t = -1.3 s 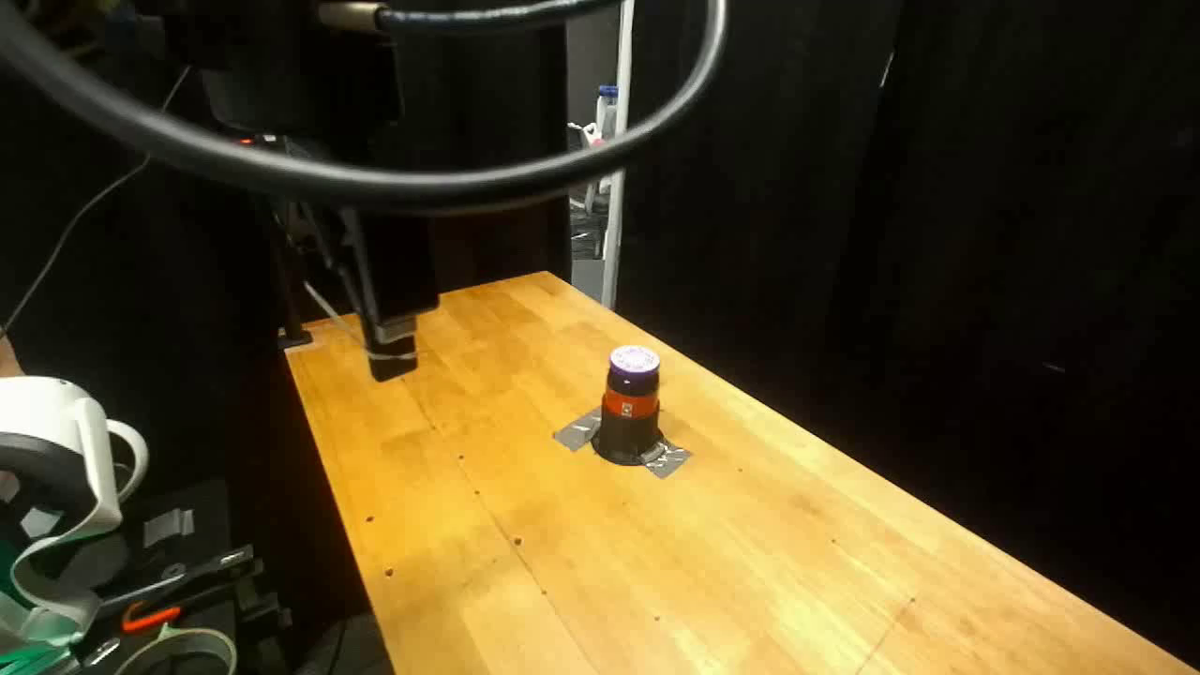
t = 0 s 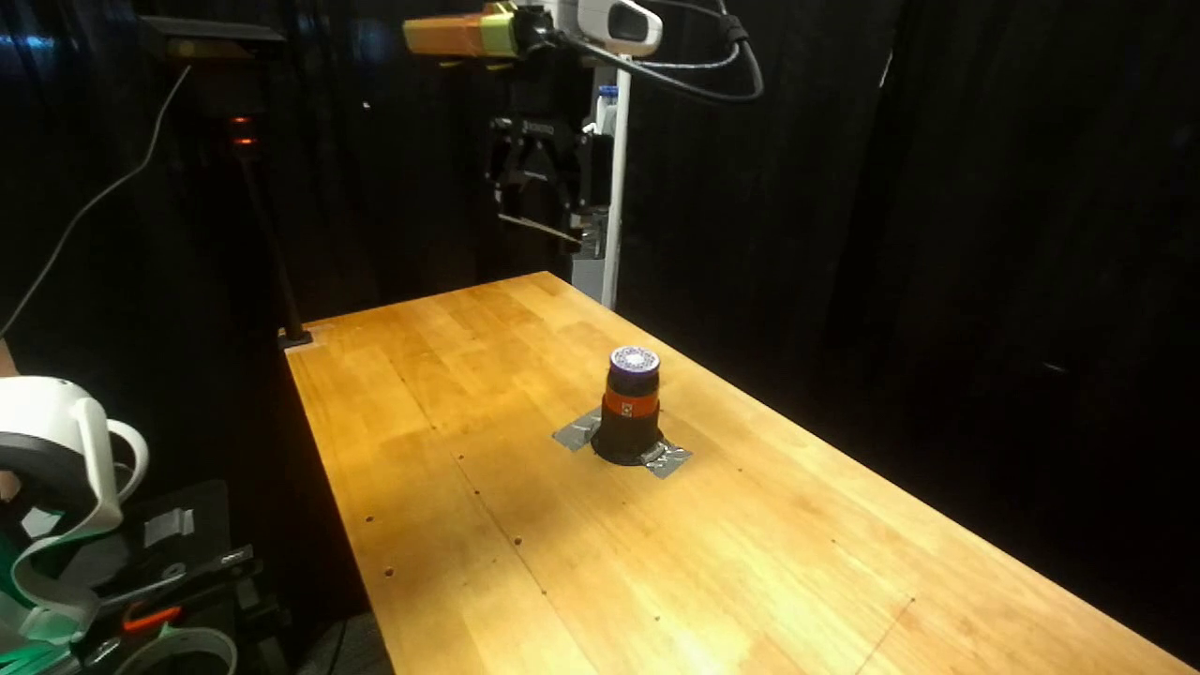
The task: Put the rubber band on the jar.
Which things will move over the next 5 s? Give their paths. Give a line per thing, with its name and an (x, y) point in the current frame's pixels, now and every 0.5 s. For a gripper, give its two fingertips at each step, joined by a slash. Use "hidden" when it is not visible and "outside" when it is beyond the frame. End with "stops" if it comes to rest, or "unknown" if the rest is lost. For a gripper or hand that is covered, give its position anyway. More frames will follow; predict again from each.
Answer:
rubber band: (540, 229) (626, 253) (654, 294) (658, 331) (652, 351) (648, 364) (643, 365) (627, 372) stops
gripper: (570, 253)/(513, 231) (653, 273)/(603, 252) (681, 317)/(635, 294) (683, 358)/(638, 332) (676, 376)/(633, 348) (672, 390)/(630, 360) (666, 393)/(625, 361) (643, 400)/(608, 361) (621, 420)/(592, 379) (613, 402)/(601, 385) (610, 379)/(608, 376)

